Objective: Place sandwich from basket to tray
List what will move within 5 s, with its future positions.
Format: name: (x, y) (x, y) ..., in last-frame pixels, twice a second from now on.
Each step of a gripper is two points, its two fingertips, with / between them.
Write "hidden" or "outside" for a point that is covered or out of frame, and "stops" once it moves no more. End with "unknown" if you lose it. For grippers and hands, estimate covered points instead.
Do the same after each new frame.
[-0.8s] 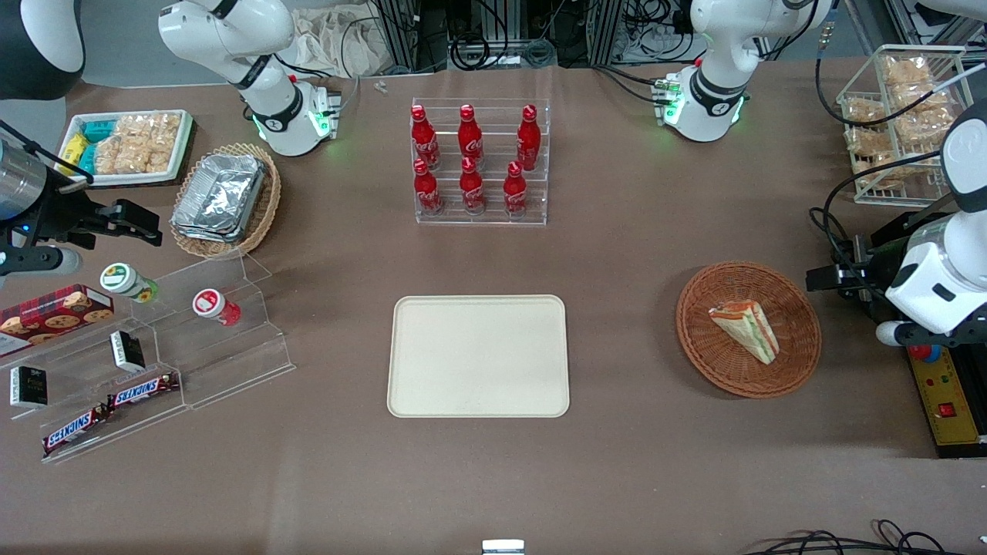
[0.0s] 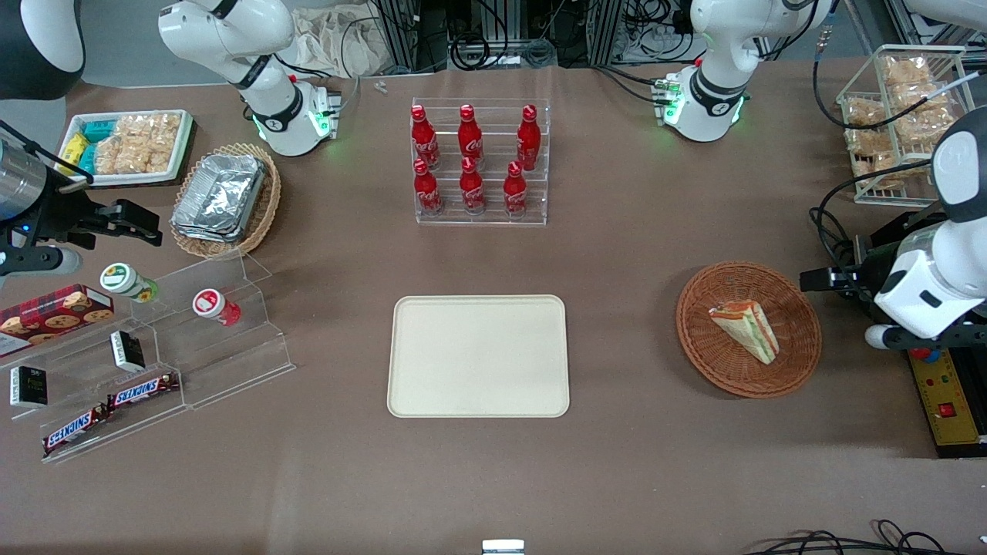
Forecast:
triangular sandwich: (746, 328) (746, 328) (746, 328) (746, 328) (746, 328) (747, 321) (748, 310) (683, 317) (575, 338) (552, 348) (542, 351)
gripper: (803, 291)/(858, 288) (779, 318)/(826, 305) (755, 329)/(790, 305) (747, 337)/(777, 310) (743, 340)/(768, 314) (755, 329)/(763, 321) (755, 308)/(764, 301) (680, 303)/(687, 300) (567, 327)/(575, 327) (541, 346)/(550, 346) (530, 346)/(564, 348)

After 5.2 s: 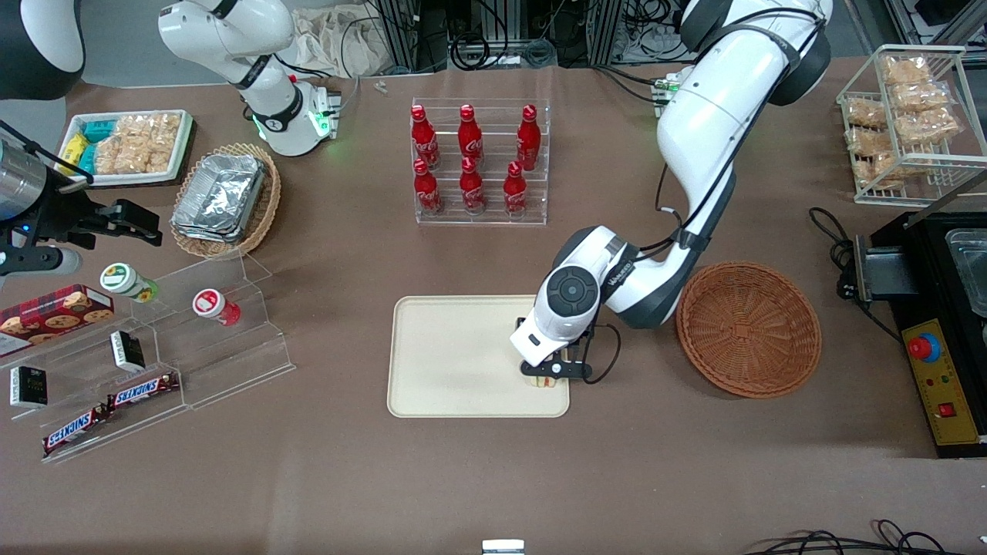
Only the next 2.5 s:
gripper: (531, 340)/(572, 341) (581, 327)/(632, 324) (715, 302)/(776, 303) (804, 282)/(868, 276) (840, 275)/(905, 269) (839, 263)/(903, 257)

